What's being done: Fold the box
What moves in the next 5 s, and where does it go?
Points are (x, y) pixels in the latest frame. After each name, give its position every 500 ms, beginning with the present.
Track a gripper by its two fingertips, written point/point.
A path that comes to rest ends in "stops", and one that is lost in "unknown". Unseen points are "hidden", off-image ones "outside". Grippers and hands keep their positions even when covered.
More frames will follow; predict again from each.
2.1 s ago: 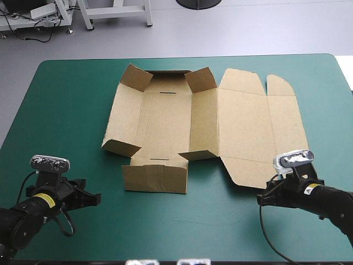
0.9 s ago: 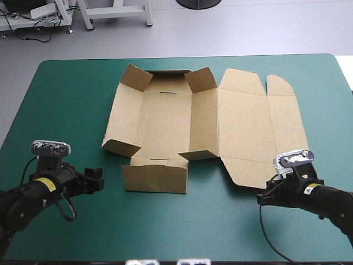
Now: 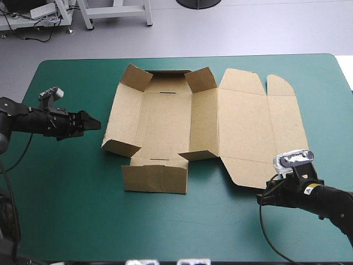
brown cardboard box: (204, 127) (204, 127) (204, 127) (204, 127) (191, 129) (193, 165) (189, 170) (186, 175) (178, 183) stops
left gripper: (100, 123)/(100, 128) (104, 123)/(99, 129) (119, 131)/(111, 136) (122, 136)/(118, 138) (111, 131)/(109, 133) (114, 130)/(111, 129) (120, 126)/(118, 124) (127, 122)/(126, 119) (134, 130)/(133, 127) (133, 136)/(132, 133) (133, 139)/(132, 135)
right gripper: (267, 185)/(269, 182) (267, 185)/(269, 182) (267, 186)/(269, 183) (267, 187)/(269, 183) (267, 187)/(269, 184) (267, 190)/(269, 187) (266, 191)/(267, 188) (264, 192)/(266, 189) (260, 191)/(262, 188) (256, 172)/(257, 168) (239, 136)/(241, 133)

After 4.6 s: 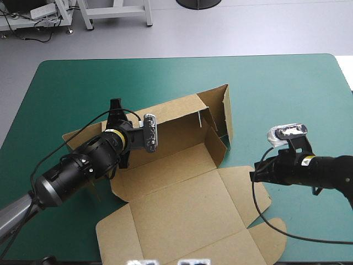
right gripper: (255, 166)/(256, 163) (234, 128)/(236, 125) (213, 89)/(215, 87) (213, 91)/(215, 89) (218, 101)/(220, 100) (218, 111)/(220, 109) (218, 121)/(220, 118) (218, 131)/(220, 127) (214, 137)/(215, 133) (208, 141)/(209, 137) (203, 140)/(205, 137)

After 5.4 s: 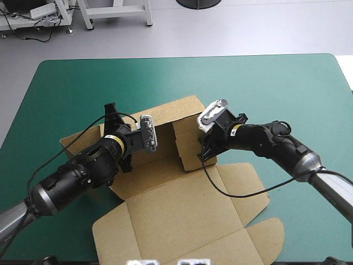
brown cardboard box: (173, 184) (172, 183) (170, 183) (169, 183) (169, 183) (174, 184) (191, 182) (185, 180) (192, 187) (199, 184) (201, 179)
left gripper: (131, 139)/(130, 136) (129, 139)/(128, 135) (128, 139)/(127, 135) (135, 157)/(127, 128) (147, 171)/(133, 131) (150, 178)/(126, 120) (82, 112)/(69, 76) (41, 91)/(18, 76) (50, 94)/(27, 82) (52, 94)/(29, 82) (53, 95)/(30, 83)
right gripper: (198, 140)/(201, 137) (194, 137)/(204, 135) (195, 137)/(206, 135) (194, 136)/(202, 133) (194, 134)/(201, 132) (205, 132)/(210, 130) (227, 129)/(232, 127) (231, 123)/(236, 122) (226, 136)/(231, 135) (221, 129)/(227, 127) (216, 123)/(230, 119)

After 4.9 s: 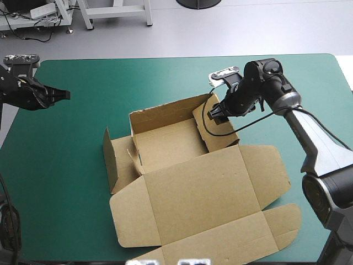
brown cardboard box: (201, 179) (202, 179) (202, 179) (208, 175) (210, 161) (211, 145) (212, 132) (213, 133) (208, 135) (201, 138) (194, 140)
left gripper: (53, 95)/(30, 83) (54, 95)/(31, 83) (54, 96)/(31, 83) (55, 99)/(37, 88) (74, 101)/(61, 95) (96, 102)/(91, 102) (115, 105)/(115, 109) (121, 114)/(121, 117) (122, 110)/(122, 113) (121, 105)/(122, 108) (120, 99)/(121, 103)
right gripper: (217, 123)/(229, 119) (213, 128)/(230, 121) (215, 132)/(226, 128) (226, 125)/(233, 123) (240, 109)/(245, 107) (254, 91)/(259, 89) (265, 77)/(269, 74) (262, 77)/(266, 74) (257, 78)/(261, 76) (246, 81)/(251, 78) (236, 83)/(240, 81)

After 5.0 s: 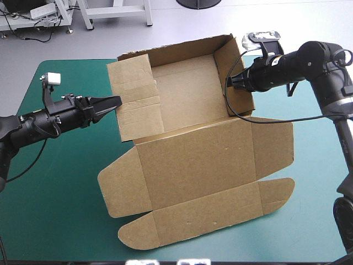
brown cardboard box: (193, 140) (189, 143) (188, 147) (184, 153) (181, 158) (184, 157) (180, 159) (181, 163) (176, 171) (174, 176) (174, 179)
left gripper: (120, 99)/(121, 103) (122, 96)/(123, 101) (127, 99)/(127, 104) (128, 102)/(125, 109) (123, 103)/(114, 114) (126, 99)/(118, 108) (129, 101)/(118, 105) (134, 106)/(122, 106) (133, 110)/(123, 110) (134, 113)/(125, 113) (137, 116)/(130, 116)
right gripper: (234, 83)/(239, 81) (229, 85)/(233, 83) (221, 88)/(226, 86) (214, 94)/(218, 92) (208, 101)/(213, 99) (215, 101)/(220, 99) (217, 105)/(222, 103) (220, 108)/(225, 106) (217, 118)/(222, 116) (215, 123)/(220, 121) (215, 126)/(220, 124)

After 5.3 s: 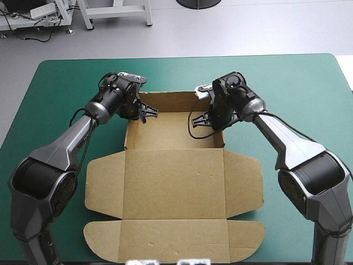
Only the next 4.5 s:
brown cardboard box: (174, 181) (176, 181) (176, 181) (176, 181) (176, 181) (183, 180) (191, 178) (199, 177) (249, 158) (283, 153)
left gripper: (139, 118)/(132, 118) (146, 124)/(130, 121) (144, 129)/(122, 125) (129, 136)/(108, 129) (110, 154)/(95, 147) (101, 163)/(92, 158) (97, 164)/(90, 160) (92, 165)/(89, 162) stops
right gripper: (215, 128)/(221, 126) (209, 129)/(224, 125) (207, 128)/(228, 125) (215, 124)/(230, 127) (214, 117)/(230, 123) (217, 115)/(231, 120) (224, 117)/(234, 119) (231, 118)/(237, 118) (293, 111)/(299, 111) (345, 115)/(350, 116)

